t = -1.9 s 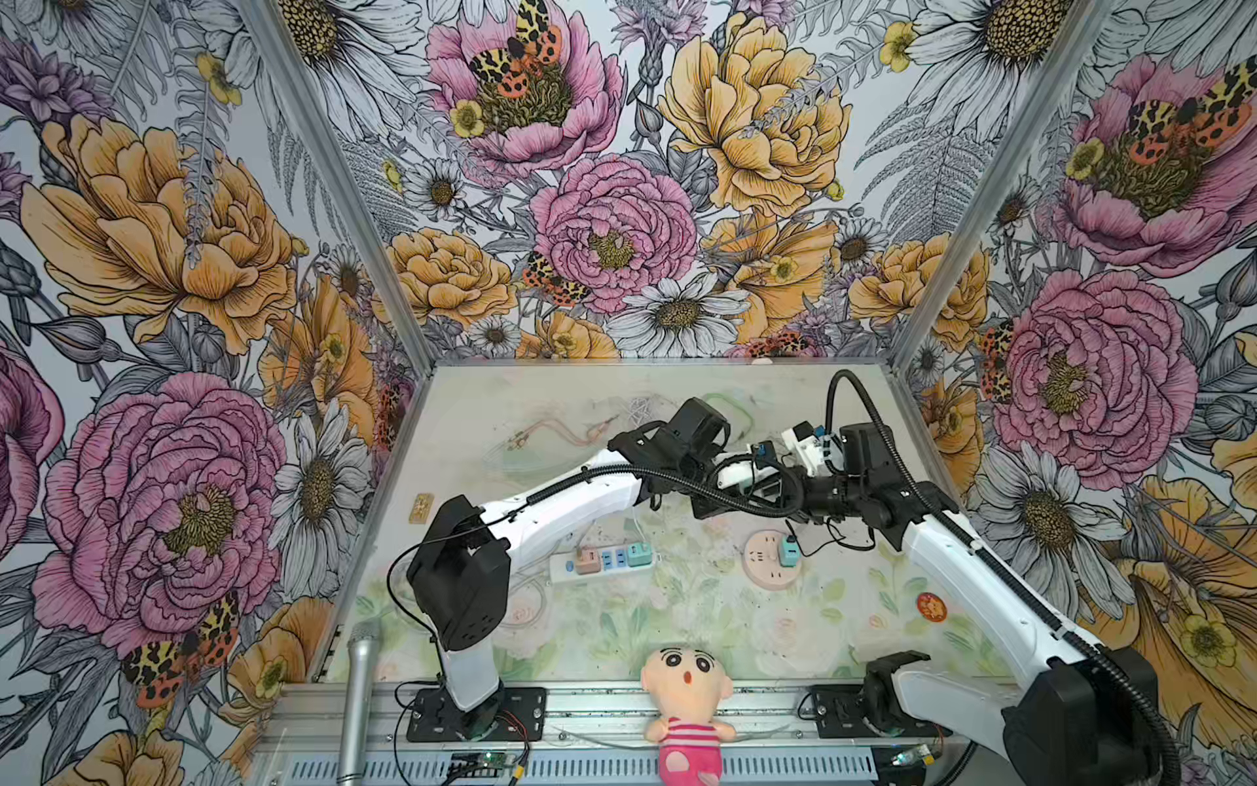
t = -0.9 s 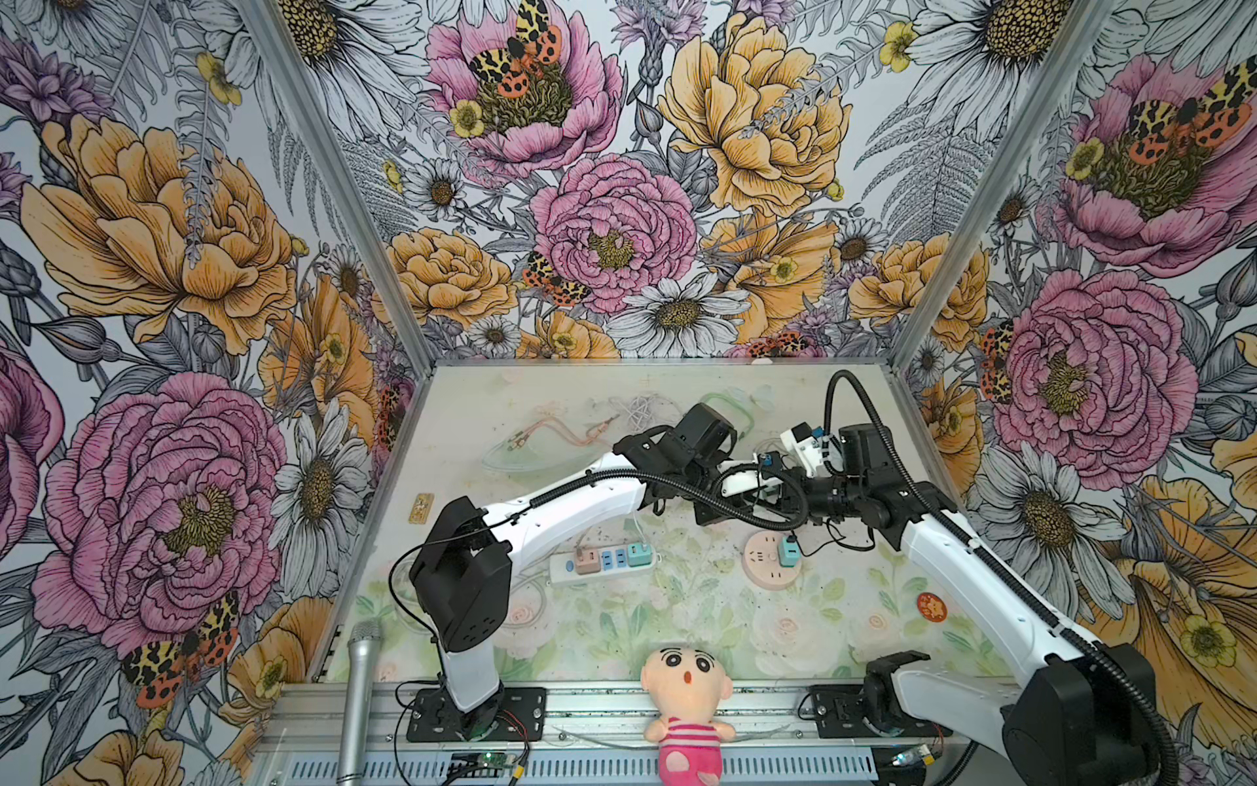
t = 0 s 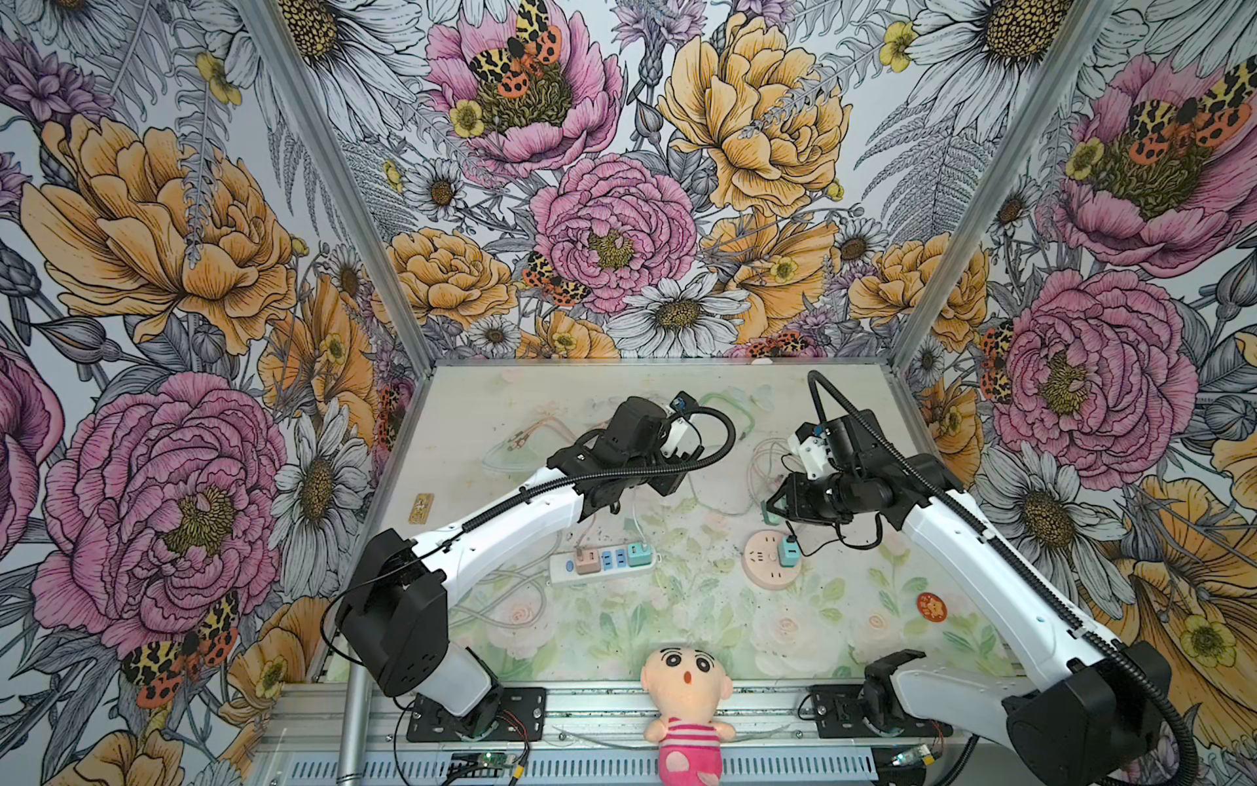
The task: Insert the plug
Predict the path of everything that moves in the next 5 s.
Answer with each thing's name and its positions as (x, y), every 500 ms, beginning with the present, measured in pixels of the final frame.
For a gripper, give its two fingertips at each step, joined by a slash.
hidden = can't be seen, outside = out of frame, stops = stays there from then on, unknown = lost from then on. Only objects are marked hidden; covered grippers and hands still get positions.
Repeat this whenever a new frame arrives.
green charger plug: (772, 513) (764, 539) (765, 552) stops
right gripper: (774, 517)/(768, 505) (768, 542)/(757, 533) (770, 554)/(759, 548) stops

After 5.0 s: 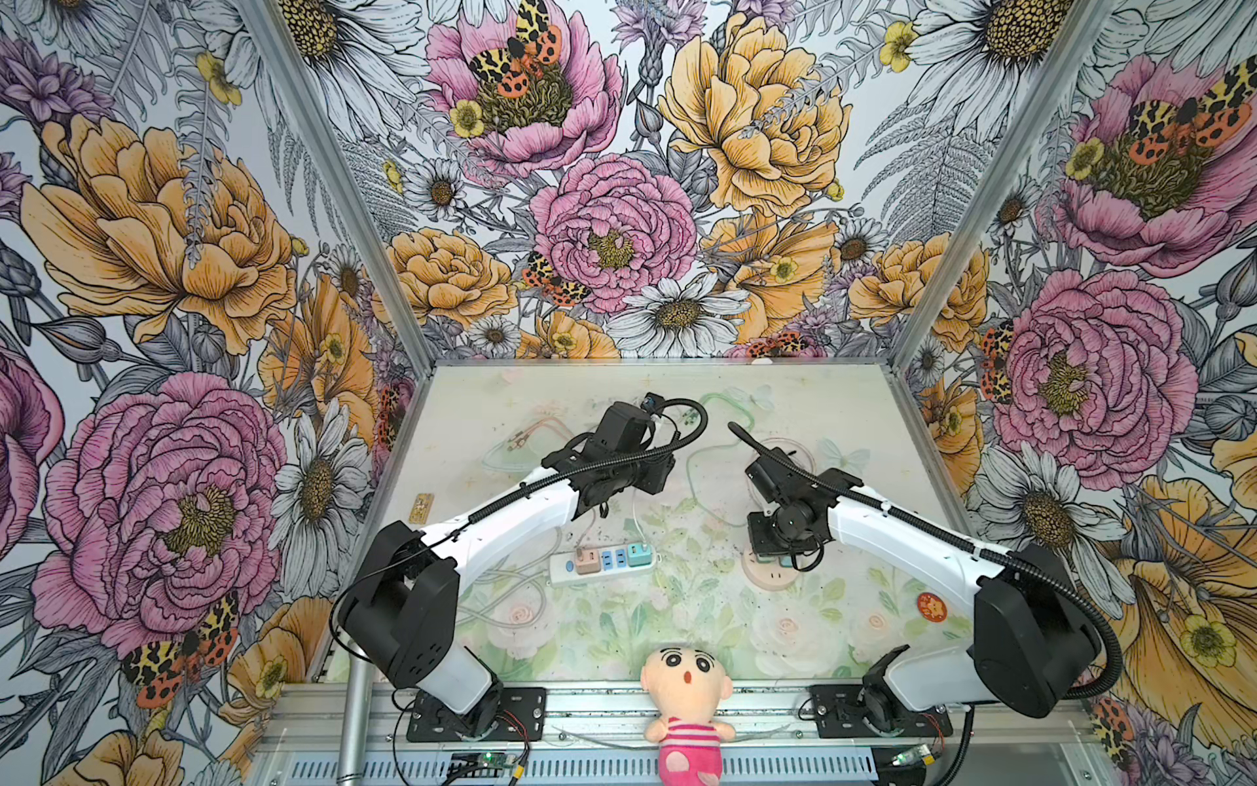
green charger plug: (762, 554) (760, 556) (754, 554) hidden hidden hidden hidden (736, 544) (736, 544) hidden hidden
round pink power socket: (772, 560) (768, 562) (764, 560) (756, 550) (749, 539) (743, 532) (744, 538) (746, 544) (746, 546) (749, 549) (754, 556)
right gripper: (768, 556)/(754, 550) (766, 558)/(750, 552) (760, 556)/(744, 552) (752, 548)/(737, 544) (745, 541)/(729, 537) (739, 535)/(723, 531) (741, 540)/(726, 536) (743, 544)/(728, 541) (743, 546)/(727, 542) (744, 551)/(726, 547) (752, 562)/(733, 560)

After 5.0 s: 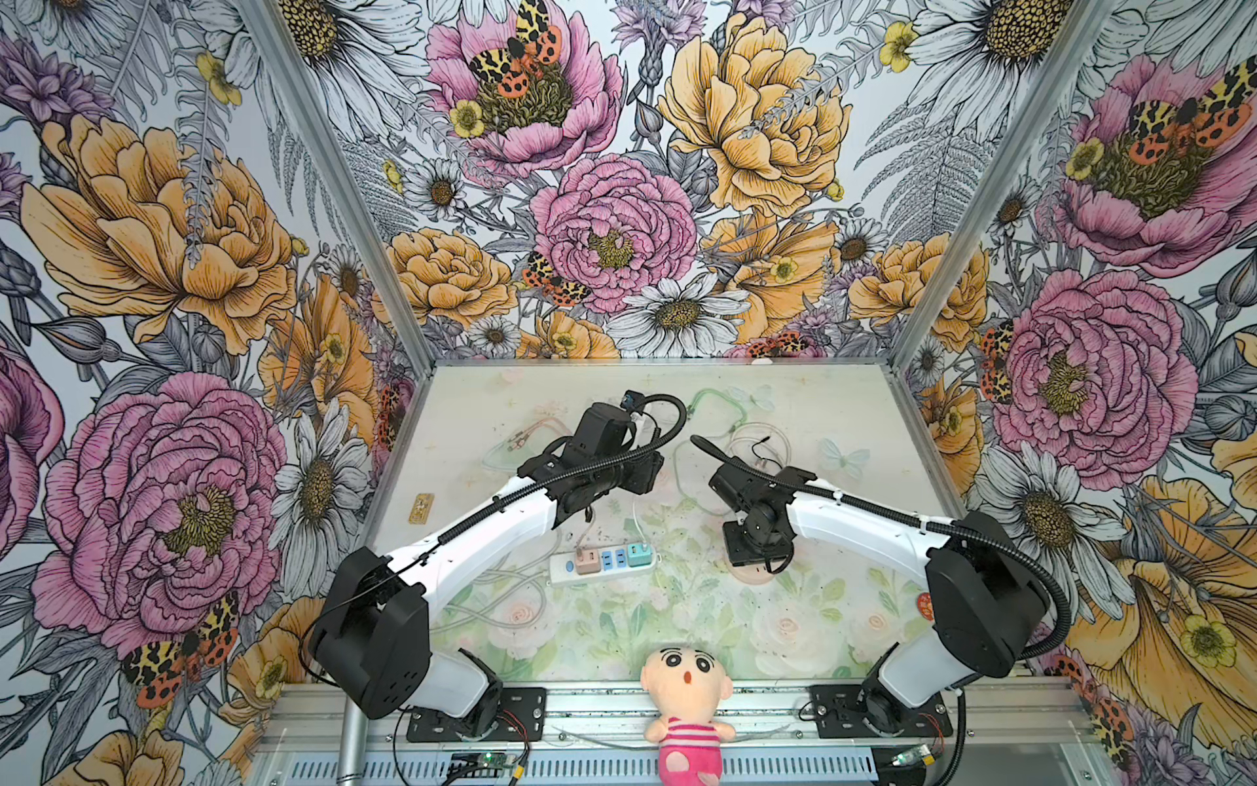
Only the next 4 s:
left gripper: (634, 489)/(654, 483) (634, 491)/(654, 485) (611, 466)/(631, 460) (552, 443)/(570, 428) (507, 465)/(525, 453) (510, 486)/(528, 473) stops
right gripper: (752, 562)/(733, 560) (770, 570)/(748, 568) (797, 507)/(788, 495) (831, 466)/(824, 445) (846, 491)/(843, 465) (834, 497)/(835, 463) (820, 495)/(821, 459) stops

